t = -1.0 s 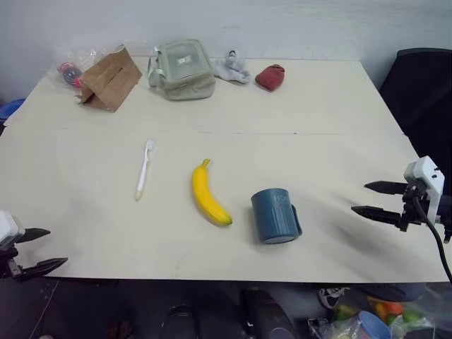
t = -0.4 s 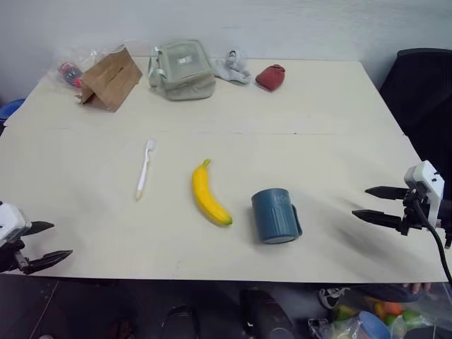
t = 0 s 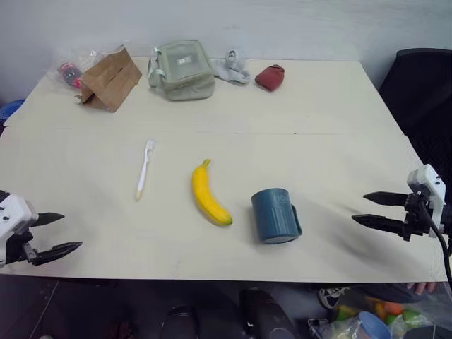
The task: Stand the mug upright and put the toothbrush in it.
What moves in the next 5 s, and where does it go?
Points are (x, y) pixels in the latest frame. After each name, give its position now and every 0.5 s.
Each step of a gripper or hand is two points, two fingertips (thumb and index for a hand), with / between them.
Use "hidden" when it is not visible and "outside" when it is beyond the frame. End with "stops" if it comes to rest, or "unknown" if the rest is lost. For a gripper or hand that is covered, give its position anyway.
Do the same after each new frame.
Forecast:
yellow banana: (207, 196) (214, 197) (217, 195) (212, 191) (206, 188) (32, 177) (16, 193) (16, 194) (14, 195) (17, 195) hidden
blue mug: (275, 216) (282, 218) (286, 216) (286, 215) (283, 213) (280, 213) (285, 214) (284, 214) (282, 213) (281, 214) (278, 214)
white toothbrush: (145, 169) (153, 166) (155, 165) (154, 164) (150, 165) (148, 165) (153, 165) (152, 165) stops
left gripper: (65, 216)/(83, 243) (153, 167)/(147, 204) (210, 170)/(193, 199) (218, 176)/(203, 197) (213, 184)/(203, 197) (30, 169)/(49, 182) (12, 179)/(40, 187) (109, 167)/(117, 194) (189, 185)/(179, 227) (202, 181)/(191, 224) (204, 176)/(194, 220)
right gripper: (363, 196)/(351, 217) (364, 196)/(363, 231) (354, 194)/(353, 241) (354, 195)/(349, 241) (353, 196)/(345, 242) (310, 179)/(312, 221) (297, 174)/(302, 217) (320, 190)/(314, 219) (335, 203)/(315, 216) (312, 207)/(300, 215) (302, 209)/(293, 218)
human hand: (409, 287)/(418, 294) (406, 297)/(415, 304) (407, 294)/(417, 301) (407, 292)/(417, 298) (405, 288)/(415, 295) stops

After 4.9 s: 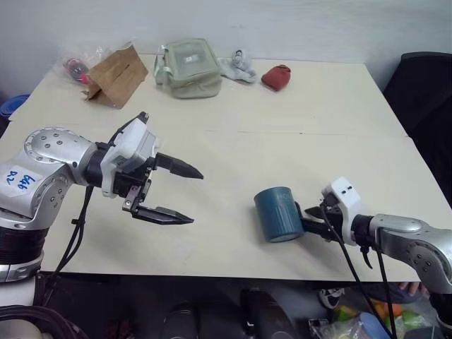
yellow banana: hidden hidden (11, 201) (4, 205) (5, 205) hidden (23, 191) (28, 189) (30, 187) (31, 187) (26, 190)
blue mug: (279, 215) (274, 211) (225, 166) (215, 163) (222, 174) (232, 177) (238, 178) (241, 178) (244, 178) (244, 178) (239, 178)
white toothbrush: (150, 167) (148, 167) (146, 167) (139, 171) (140, 170) (152, 166) (157, 165) (161, 164) (171, 148) (220, 90) (275, 116)
left gripper: (204, 177)/(194, 221) (202, 171)/(195, 214) (157, 148)/(165, 184) (146, 142)/(158, 176) (155, 145)/(165, 179) (142, 147)/(163, 165) (153, 150)/(174, 159) (158, 155)/(178, 160) (170, 142)/(179, 143) (219, 86)/(226, 87) (275, 112)/(282, 116)
right gripper: (304, 210)/(295, 220) (293, 202)/(287, 207) (245, 157)/(242, 160) (237, 151)/(233, 154) (259, 168)/(246, 180) (312, 158)/(299, 188) (334, 141)/(324, 178) (329, 145)/(320, 186) (327, 146)/(315, 186) (328, 151)/(310, 184) (338, 151)/(315, 182)
human hand: (402, 287)/(411, 295) outside (398, 283)/(408, 290) (393, 277)/(402, 283) (396, 278)/(405, 285) (403, 288)/(412, 295) (407, 293)/(416, 300) (410, 297)/(420, 304) (411, 298)/(421, 306) (412, 299)/(422, 307) (409, 294)/(419, 302)

